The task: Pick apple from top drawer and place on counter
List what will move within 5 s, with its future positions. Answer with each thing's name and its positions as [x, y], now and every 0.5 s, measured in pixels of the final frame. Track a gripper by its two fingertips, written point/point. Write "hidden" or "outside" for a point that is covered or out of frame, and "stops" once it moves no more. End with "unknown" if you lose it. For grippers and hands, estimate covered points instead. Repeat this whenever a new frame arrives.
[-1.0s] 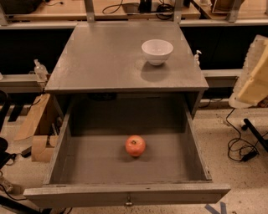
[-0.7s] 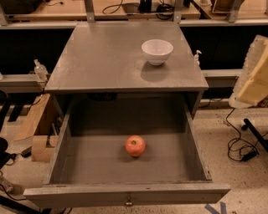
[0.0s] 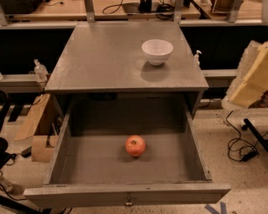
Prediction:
red apple: [135, 146] [135, 146] [135, 146] [135, 146] [135, 146] [135, 146] [135, 146] [135, 146] [135, 146] [131, 146] [123, 137]
robot gripper: [227, 106]/[249, 0] [214, 129]/[226, 37] [182, 136]/[197, 72] [173, 135]/[188, 76] [166, 143]/[179, 88] [156, 155]/[167, 105] [148, 165]/[158, 118] [141, 169]/[149, 127] [135, 167]/[141, 132] [128, 157]/[133, 135] [119, 148]/[124, 126]

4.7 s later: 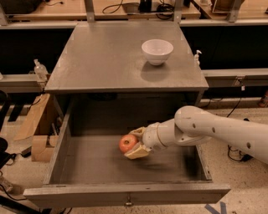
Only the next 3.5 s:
red apple: [129, 145] [119, 134] [106, 109] [91, 83] [79, 70] [72, 61] [77, 62] [81, 63]
robot gripper: [126, 155]/[130, 133] [116, 145]/[120, 122] [101, 121]/[108, 97] [85, 95]/[94, 73] [71, 79]/[81, 63] [63, 67]/[73, 55] [68, 67]/[78, 55] [71, 67]/[82, 56]

